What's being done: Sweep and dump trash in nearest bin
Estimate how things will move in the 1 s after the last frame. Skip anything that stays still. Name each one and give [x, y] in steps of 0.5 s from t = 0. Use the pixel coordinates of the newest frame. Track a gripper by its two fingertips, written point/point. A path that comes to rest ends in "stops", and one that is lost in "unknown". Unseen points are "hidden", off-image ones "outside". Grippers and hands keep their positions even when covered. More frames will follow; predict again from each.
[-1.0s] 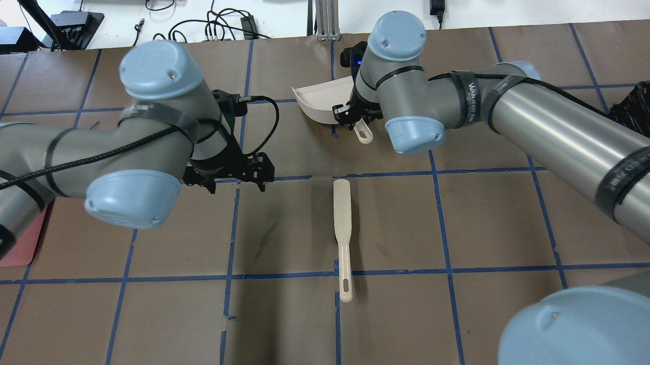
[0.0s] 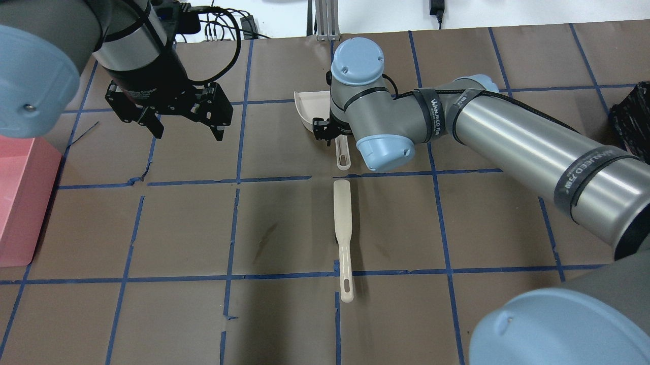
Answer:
robot's left gripper: [163, 134]/[218, 136] [151, 128]/[206, 131] [145, 125]/[200, 128]
robot's right gripper: [330, 144]/[354, 144] [362, 120]/[404, 120] [434, 113]/[486, 112]

